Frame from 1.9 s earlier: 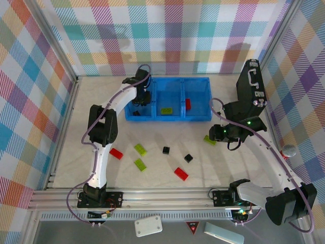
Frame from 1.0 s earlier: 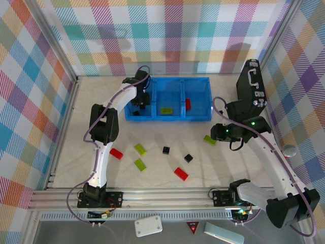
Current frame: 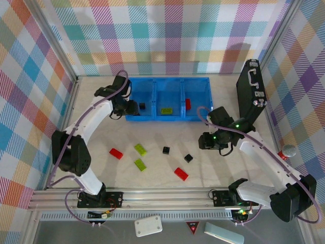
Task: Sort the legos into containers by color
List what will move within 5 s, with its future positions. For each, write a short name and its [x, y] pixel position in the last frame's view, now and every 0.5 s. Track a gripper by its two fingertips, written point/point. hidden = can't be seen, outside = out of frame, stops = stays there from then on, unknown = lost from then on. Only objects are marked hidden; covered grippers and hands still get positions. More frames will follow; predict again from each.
red lego brick: [181, 174] [181, 174] [181, 174] [181, 174] [181, 174] [181, 175] [178, 170] [178, 152] [191, 123] [194, 108] [196, 104]
robot's left gripper: [125, 112]/[134, 111] [114, 116]/[123, 115] [111, 121]/[120, 120] stops
robot's right gripper: [201, 145]/[209, 145] [189, 158]/[196, 156] [177, 167]/[185, 163] [174, 175]/[181, 169] [174, 174]/[181, 169] [175, 174]/[180, 170] [173, 168]/[178, 164] [172, 149]/[178, 146] [188, 119]/[195, 118] [191, 103]/[197, 102] [193, 100]/[199, 100]

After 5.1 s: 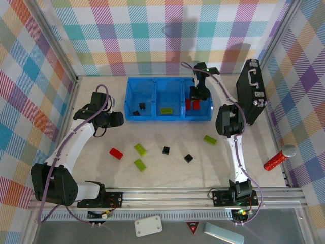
green lego brick: [140, 149] [140, 149] [140, 149] [140, 149] [140, 149] [140, 149] [140, 149] [140, 149] [141, 150] [144, 143] [154, 127]
robot's left gripper: [111, 121]/[120, 120] [111, 121]/[120, 120] [111, 121]/[120, 120] [111, 122]/[121, 121] [111, 134]/[120, 131] [123, 143]/[133, 140] [131, 147]/[142, 143] [136, 152]/[145, 150] [138, 151]/[144, 150] [142, 143]/[148, 142] [151, 128]/[157, 127]
robot's right gripper: [193, 100]/[198, 100] [189, 99]/[196, 100] [188, 97]/[195, 99] [191, 100]/[199, 101] [192, 113]/[200, 114] [194, 121]/[202, 122] [195, 124]/[203, 125] [195, 125]/[204, 126] [196, 126]/[204, 127] [197, 128]/[206, 129] [201, 132]/[209, 133]

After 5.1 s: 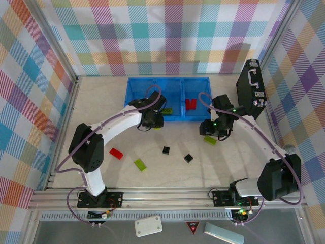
green lego brick: [156, 124] [170, 112] [172, 110] [175, 108] [176, 109] [177, 110] [177, 110] [177, 110] hidden [177, 110] [177, 110]
robot's left gripper: [154, 125]/[160, 124] [167, 111]/[173, 111] [172, 108]/[177, 108] [173, 109]/[178, 108] [173, 109]/[179, 108] [172, 108]/[179, 107] [166, 109]/[173, 108] [161, 122]/[168, 122] [163, 136]/[171, 138] [162, 144]/[171, 146] [162, 150]/[170, 152]
robot's right gripper: [202, 133]/[210, 134] [204, 135]/[213, 136] [207, 137]/[216, 138] [208, 139]/[217, 139] [208, 139]/[217, 139] [207, 139]/[216, 140] [204, 140]/[213, 141] [202, 144]/[210, 144] [201, 144]/[210, 145] stops

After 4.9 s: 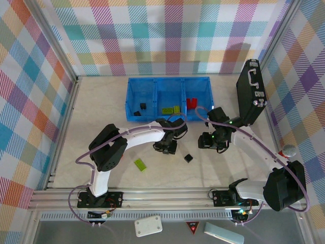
black lego brick: [166, 150] [166, 150] [166, 150] [158, 140] [150, 130] [144, 111] [145, 110] [147, 108] [148, 110] [149, 111] [149, 112]
robot's left gripper: [162, 149]/[170, 152] [162, 150]/[169, 152] [163, 150]/[169, 152] [159, 144]/[165, 145] [145, 129]/[151, 130] [138, 112]/[144, 112] [140, 107]/[146, 106] [144, 109]/[149, 108] [144, 112]/[150, 110] [143, 109]/[150, 108] [140, 106]/[147, 105]

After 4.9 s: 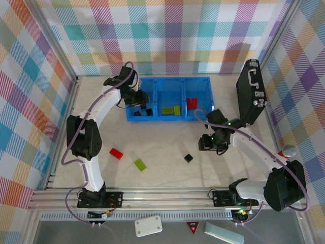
robot's left gripper: [140, 104]/[147, 102] [152, 121]/[159, 120] [168, 137]/[176, 137] [184, 150]/[191, 155] [189, 148]/[196, 156] [186, 151]/[193, 159] [185, 154]/[190, 159] [185, 153]/[189, 157] [176, 143]/[181, 147] [151, 122]/[157, 124] [134, 108]/[140, 109]
robot's right gripper: [201, 148]/[210, 149] [201, 148]/[209, 148] [201, 148]/[209, 148] [208, 142]/[217, 143] [221, 135]/[230, 138] stops

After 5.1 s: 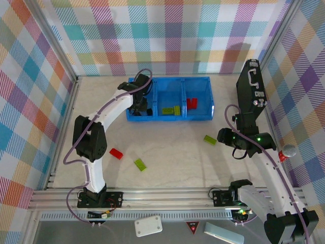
robot's left gripper: [133, 106]/[139, 107] [134, 106]/[141, 107] [134, 109]/[140, 110] [134, 108]/[141, 109] [133, 107]/[140, 108] [118, 111]/[126, 111] [114, 113]/[122, 113] stops
robot's right gripper: [221, 136]/[230, 139] [221, 136]/[230, 139] [220, 136]/[229, 139] [218, 136]/[227, 138] [215, 136]/[223, 139] [213, 138]/[222, 141] [207, 136]/[223, 142] [205, 130]/[220, 137] [203, 134]/[217, 140] stops

